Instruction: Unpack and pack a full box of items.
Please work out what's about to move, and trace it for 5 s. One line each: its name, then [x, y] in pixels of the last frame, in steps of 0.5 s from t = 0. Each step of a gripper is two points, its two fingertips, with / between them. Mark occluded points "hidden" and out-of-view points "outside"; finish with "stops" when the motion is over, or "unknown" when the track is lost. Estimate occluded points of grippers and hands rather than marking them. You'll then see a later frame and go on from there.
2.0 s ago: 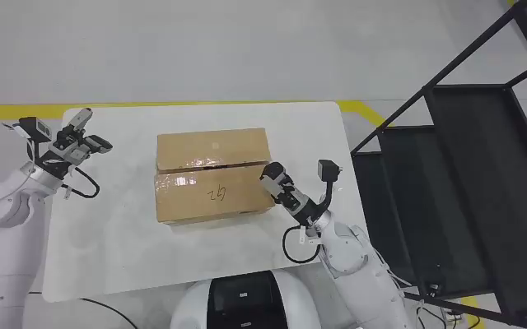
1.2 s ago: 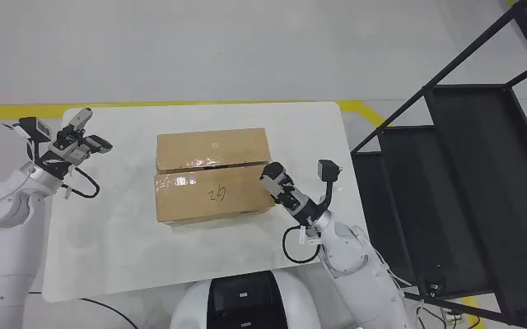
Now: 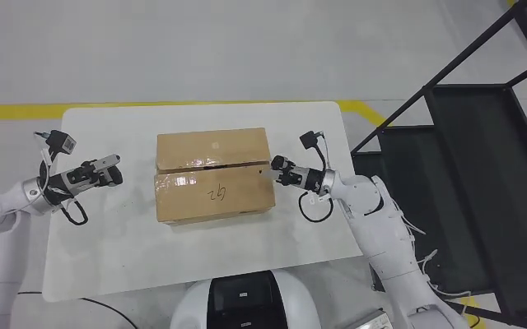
brown cardboard box: [214, 176] [212, 178] [212, 188] [212, 188] [212, 188] [212, 188] [212, 188] [213, 188] [218, 189] stops
robot's left gripper: [124, 171]/[116, 158] [124, 171]/[116, 158] [124, 171]/[116, 158] [124, 171]/[116, 158] [124, 171]/[116, 158] [138, 190]/[125, 188] [164, 196]/[155, 194] [165, 180]/[152, 168] [170, 158]/[147, 144] [177, 119]/[151, 92] [174, 114]/[181, 91]
robot's right gripper: [261, 173]/[273, 164] [263, 197]/[267, 183] [256, 249]/[256, 224] [235, 267]/[250, 239] [231, 269]/[244, 241] [249, 251]/[251, 224] [269, 229]/[263, 207] [279, 223]/[271, 203] [277, 223]/[271, 204] [274, 225]/[270, 206] [277, 229]/[274, 211]

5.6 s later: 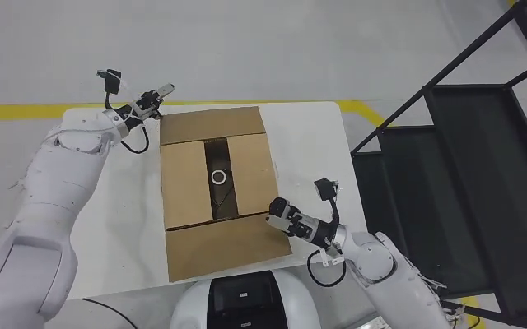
brown cardboard box: [220, 188] [220, 188] [220, 188] [214, 188] [212, 188] [214, 188] [214, 188] [212, 189] [207, 190] stops
green T-handle hex key: [228, 192] [228, 192] [228, 192] [224, 194] [224, 194] [224, 194] [224, 194] [224, 194] hidden [217, 198] [217, 198]
silver metal ring: [218, 177] [218, 177] [218, 177] [214, 179] [214, 179] [214, 179] [214, 179] [213, 180] [210, 182] stops
small metal elbow fitting: [209, 200] hidden hidden [204, 203] [204, 203] [204, 203] [204, 203] [204, 203] hidden [196, 206] [196, 206]
robot's left gripper: [160, 108]/[172, 86] [116, 104]/[113, 85] [100, 135]/[91, 113] [116, 125]/[92, 107] [124, 152]/[92, 133] [104, 156]/[55, 139] [103, 156]/[66, 135] [127, 173]/[106, 158] [119, 156]/[74, 134] [133, 163]/[75, 138] [131, 168]/[123, 132]
robot's right gripper: [269, 221]/[271, 205] [216, 209]/[238, 192] [184, 214]/[209, 204] [149, 237]/[171, 216] [114, 265]/[143, 240] [108, 263]/[136, 233] [159, 251]/[183, 216] [188, 209]/[218, 196] [143, 228]/[171, 208] [96, 241]/[129, 210] [98, 238]/[133, 208]

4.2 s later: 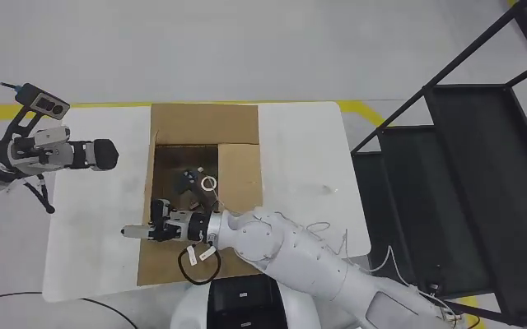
robot's left gripper: [120, 153]/[61, 132] [135, 165]/[106, 133] [120, 169]/[120, 134] [135, 180]/[139, 146] [134, 157]/[130, 124] [181, 153]/[190, 136] [220, 164]/[240, 154] [240, 161]/[252, 144] [278, 167]/[289, 151] [278, 161]/[290, 142] [236, 145]/[244, 132]
robot's right gripper: [123, 234]/[152, 210] [95, 244]/[130, 213] [106, 233]/[141, 200] [186, 225]/[211, 188] [216, 223]/[238, 192] [250, 223]/[263, 201] [266, 225]/[276, 204] [270, 233]/[279, 208] [286, 238]/[291, 209] [288, 221]/[294, 208] [279, 209]/[296, 206]

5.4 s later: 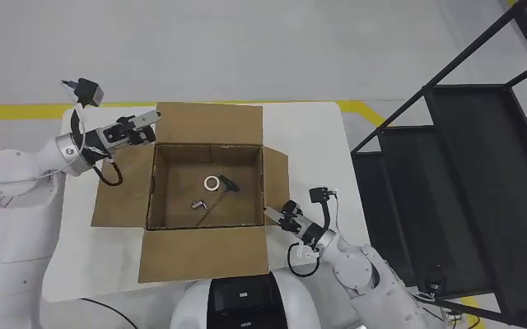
robot's left gripper: [157, 128]/[158, 115] [90, 124]/[82, 103] [72, 134]/[67, 109] stops
robot's right gripper: [264, 210]/[285, 206] [244, 212]/[271, 188] [201, 221]/[239, 187] [197, 222]/[235, 188] [197, 222]/[235, 188] [196, 212]/[234, 180] [196, 197]/[229, 164] [199, 203]/[227, 168] [208, 200]/[234, 165] [218, 192]/[232, 174] [220, 191]/[233, 176]

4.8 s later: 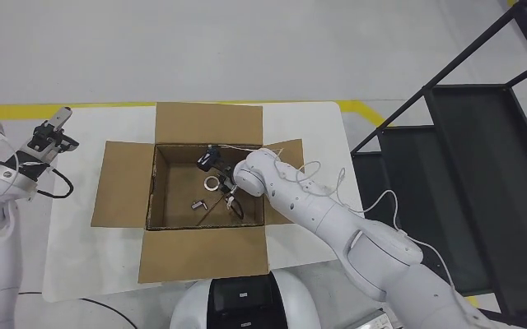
brown cardboard box: [205, 190] [200, 188] [197, 187] stops
green T-handle hex key: [221, 197] [219, 198] [213, 192] [210, 187] [209, 185] [207, 184] [211, 181] [248, 164] [333, 153] [319, 166] [316, 167]
small metal elbow fitting: [199, 205] [194, 204] [190, 203] stops
robot's right gripper: [218, 190]/[232, 174] [223, 187]/[228, 182] [212, 176]/[213, 175] [231, 165]/[232, 164] [224, 164]/[225, 163] [224, 164]/[225, 163] [224, 164]/[225, 163] [279, 141]/[280, 140] [349, 161]/[350, 162] [335, 166]/[336, 167] [326, 165]/[332, 169]

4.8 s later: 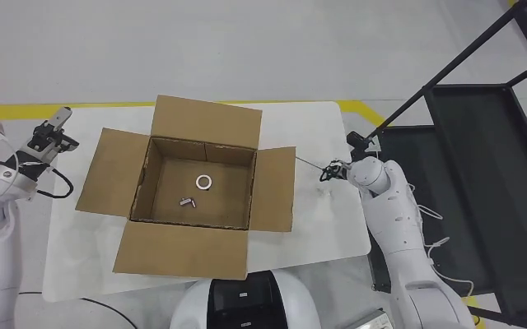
robot's right gripper: [330, 167]/[331, 167] [319, 156]/[344, 171] [321, 131]/[357, 142] [219, 173]/[256, 145] [194, 202]/[221, 165] [193, 200]/[219, 163] [193, 200]/[219, 163] [187, 197]/[210, 157] [188, 188]/[203, 162] [197, 184]/[207, 168] [200, 185]/[211, 170]

